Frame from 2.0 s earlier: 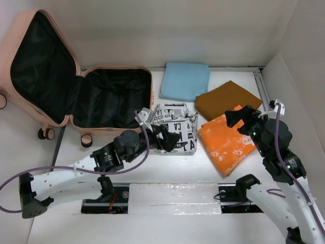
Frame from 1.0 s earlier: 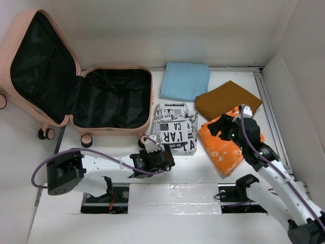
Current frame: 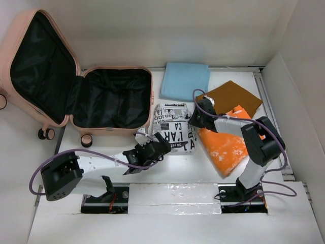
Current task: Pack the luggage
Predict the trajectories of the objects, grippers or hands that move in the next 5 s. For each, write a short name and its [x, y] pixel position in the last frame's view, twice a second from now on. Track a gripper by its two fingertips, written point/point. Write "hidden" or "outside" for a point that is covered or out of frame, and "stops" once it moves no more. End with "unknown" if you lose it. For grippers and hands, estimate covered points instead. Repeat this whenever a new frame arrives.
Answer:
newspaper-print cloth: [174, 129] [181, 130] [187, 129] [183, 127] [182, 127] [183, 127] [188, 121] [158, 93] [120, 95] [110, 100] [105, 101]
robot's left gripper: [155, 151]/[169, 144] [160, 147]/[174, 141] [164, 129]/[178, 122] [161, 132]/[178, 127] [161, 150]/[175, 142] [170, 136]/[171, 135] [177, 122]/[180, 122] [165, 74]/[167, 75] [104, 89]/[106, 88] [88, 101]/[100, 92] [130, 81]/[144, 76]
robot's right gripper: [190, 122]/[192, 123] [203, 118]/[204, 118] [203, 127]/[205, 128] [197, 123]/[207, 129] [199, 121]/[208, 126] [201, 124]/[210, 129] [203, 119]/[211, 123] [203, 113]/[212, 116] [201, 117]/[210, 120] [200, 120]/[210, 123] [205, 119]/[212, 122]

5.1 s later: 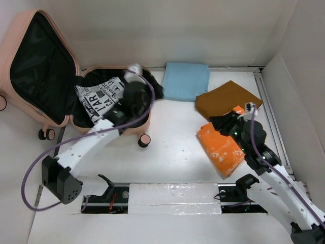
orange tie-dye cloth: [230, 140] [222, 140] [213, 140] [205, 140] [206, 140] [210, 139] [199, 130] [157, 89] [126, 96] [114, 98] [114, 98]
robot's left gripper: [147, 91]/[161, 87] [199, 149]/[212, 151] [203, 144]/[204, 144] [164, 132]/[179, 130] [180, 145]/[193, 144] [193, 143]/[194, 143] [184, 125]/[186, 125] [149, 78]/[151, 78] [96, 96]/[98, 94] [103, 91]/[118, 82] [193, 122]/[209, 121]
robot's right gripper: [211, 116]/[215, 118] [225, 106]/[231, 108] [218, 112]/[224, 114] [205, 119]/[212, 121] [204, 121]/[211, 123] [204, 121]/[213, 124] [205, 120]/[213, 122] [205, 115]/[213, 117] [204, 117]/[212, 119] [203, 119]/[211, 120] [223, 98]/[231, 100]

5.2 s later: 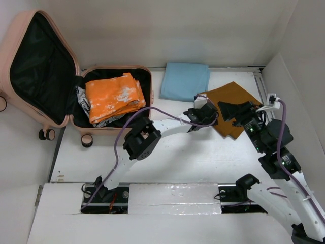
brown folded cloth: [229, 109] [226, 111] [211, 121] [205, 126] [210, 124] [176, 107] [141, 92] [138, 96] [137, 98] [137, 98] [132, 96]
robot's left gripper: [199, 123]/[214, 121] [212, 118]/[213, 118] [183, 134]/[189, 134] [181, 137]/[193, 134] [192, 131]/[193, 130] [179, 120]/[180, 119] [117, 82]/[119, 82] [86, 96]/[88, 95] [105, 94]/[112, 89] [113, 98]/[118, 96] [114, 95]/[115, 94]
robot's right gripper: [219, 101]/[228, 103] [216, 104]/[225, 107] [210, 107]/[218, 109] [207, 107]/[215, 109] [208, 110]/[216, 111] [207, 111]/[216, 111] [205, 110]/[214, 111] [203, 114]/[211, 114] [191, 119]/[200, 120] stops

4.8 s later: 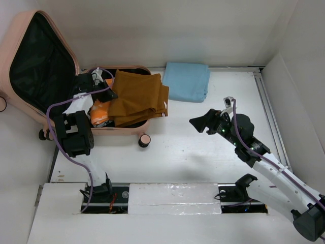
brown folded cloth: [137, 98] [123, 94] [115, 98] stops
light blue folded cloth: [185, 82] [185, 82] [185, 82] [185, 82] [185, 82] [187, 85] [189, 96] [189, 111] [190, 111] [193, 107] [183, 92]
robot's left gripper: [117, 97]/[118, 96] [99, 86]/[100, 85] [82, 95]/[91, 88] [148, 77]/[162, 73] [174, 122]/[178, 122] [174, 128]/[185, 128] [178, 126]/[193, 124] [171, 133]/[183, 127] [167, 124]/[177, 117] [176, 117]/[177, 117] [179, 82]/[180, 82]
robot's right gripper: [190, 119]/[199, 119] [189, 120]/[199, 120] [189, 120]/[199, 120] [198, 113]/[199, 113] [201, 91]/[210, 98] [204, 93]/[204, 94] [201, 118]/[202, 118] [196, 124]/[202, 131] [203, 123]/[209, 129] [203, 118]/[209, 123] [208, 112]/[214, 116]

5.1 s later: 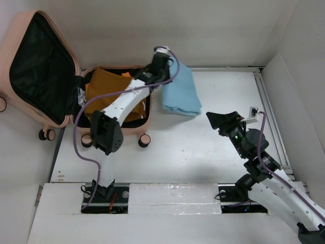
pink suitcase: [71, 82] [71, 82] [71, 82] [71, 82] [72, 82] [73, 81] [107, 92] [111, 93] [111, 94] [117, 95] [132, 98]
light blue folded cloth: [181, 88] [124, 90] [107, 91] [106, 92] [106, 92] [107, 92] hidden hidden hidden hidden hidden
robot's left gripper: [166, 78]/[168, 78] [83, 85]/[85, 84] [74, 95]/[84, 85] [38, 106]/[45, 89] [27, 110]/[34, 96] [27, 99]/[28, 97] [103, 109]/[117, 106] [100, 85]/[119, 79] [57, 73]/[66, 63] [67, 81]/[75, 73] [100, 75]/[109, 68]
robot's right gripper: [207, 112]/[214, 116] [204, 116]/[211, 119] [196, 119]/[205, 122] [192, 125]/[192, 125] [184, 128]/[191, 127] [181, 130]/[188, 129] [179, 129]/[188, 128] [180, 124]/[180, 124] [165, 104]/[165, 104] [164, 97]/[164, 97] [184, 97]/[184, 97]

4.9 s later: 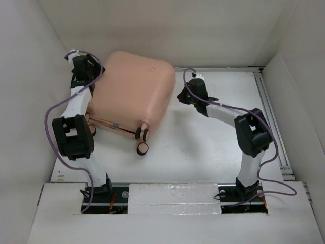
pink suitcase: [131, 98] [139, 102] [147, 106] [154, 106] [162, 109] [162, 109] [163, 106] [164, 103] [165, 100] [166, 99] [169, 98]
robot's left gripper: [95, 76]/[102, 68] [103, 76]/[114, 67] [102, 106]/[109, 98] [110, 129]/[115, 120] [109, 110]/[118, 99] [108, 63]/[118, 53] [115, 98]/[123, 90] [110, 127]/[117, 118] [113, 105]/[122, 95] [110, 103]/[118, 91] [115, 95]/[123, 83]
robot's right gripper: [179, 96]/[179, 96] [195, 102]/[195, 102] [189, 103]/[189, 103] [184, 78]/[184, 78] [198, 75]/[198, 75] [211, 118]/[211, 118] [199, 126]/[199, 126] [195, 83]/[197, 84] [194, 73]/[199, 73] [191, 136]/[195, 135] [187, 136]/[192, 134]

